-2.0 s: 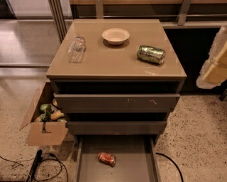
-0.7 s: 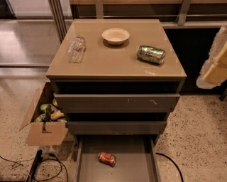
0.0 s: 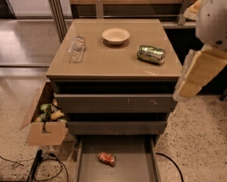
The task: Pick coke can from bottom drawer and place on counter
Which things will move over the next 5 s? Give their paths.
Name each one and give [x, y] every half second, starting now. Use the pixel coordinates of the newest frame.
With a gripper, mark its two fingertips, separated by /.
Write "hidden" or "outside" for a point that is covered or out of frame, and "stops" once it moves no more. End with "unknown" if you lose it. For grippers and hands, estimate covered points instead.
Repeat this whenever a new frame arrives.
robot gripper: [178, 99]/[184, 14] [182, 126]/[187, 47] [199, 149]/[203, 67] [186, 154]/[195, 83] [177, 159]/[188, 101] [172, 160]/[181, 106] [166, 159]/[172, 107] [157, 161]/[159, 113] [151, 164]/[151, 121] [149, 168]/[148, 126] [147, 171]/[146, 129]

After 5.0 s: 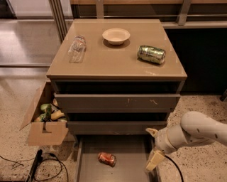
robot gripper: [147, 171]/[146, 129] [138, 176]/[139, 140] [132, 179]/[134, 145] [127, 179]/[130, 147] [123, 177]/[127, 145] [120, 175]/[125, 144] [119, 171]/[125, 143] [119, 172]/[125, 144] [115, 172]/[122, 146] [112, 172]/[119, 145] [109, 172]/[116, 146]

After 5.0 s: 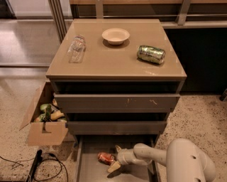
red coke can: [107, 159] [107, 159] [107, 159] [107, 159] [107, 159] [107, 158] [106, 158] [109, 155] [111, 152] [114, 151] [113, 150]
robot gripper: [109, 172]/[116, 146] [106, 172]/[114, 146] [105, 170]/[112, 148] [105, 167]/[110, 150] [105, 164]/[108, 152] [105, 164]/[108, 152] [105, 164]/[108, 152] [107, 161]/[110, 149] [110, 159]/[112, 146] [113, 158]/[115, 145] [113, 157]/[115, 144]

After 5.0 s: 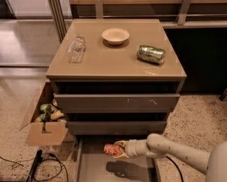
red coke can: [113, 150] [112, 142] [114, 135] [116, 129] [116, 124] [120, 116] [123, 111] [120, 109] [116, 103] [113, 91] [111, 79]
robot gripper: [113, 157]/[115, 144] [112, 149]/[113, 135] [114, 142]/[115, 127] [116, 137]/[117, 121] [116, 132]/[117, 115] [120, 125]/[120, 107] [123, 120]/[122, 102] [121, 118]/[120, 100] [117, 112]/[115, 93] [115, 100]/[111, 81] [115, 89]/[110, 68]

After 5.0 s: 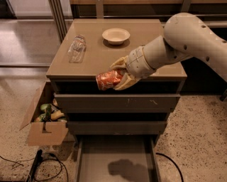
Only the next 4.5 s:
red coke can: [111, 79] [110, 70] [107, 58] [106, 50] [106, 49] [107, 52] [109, 55] [109, 56] stops
robot gripper: [115, 89]/[110, 68] [113, 79]/[109, 58] [111, 68]/[106, 47] [108, 58]/[103, 38] [108, 57]/[104, 38] [108, 59]/[106, 43] [109, 61]/[109, 47] [110, 62]/[109, 48] stops

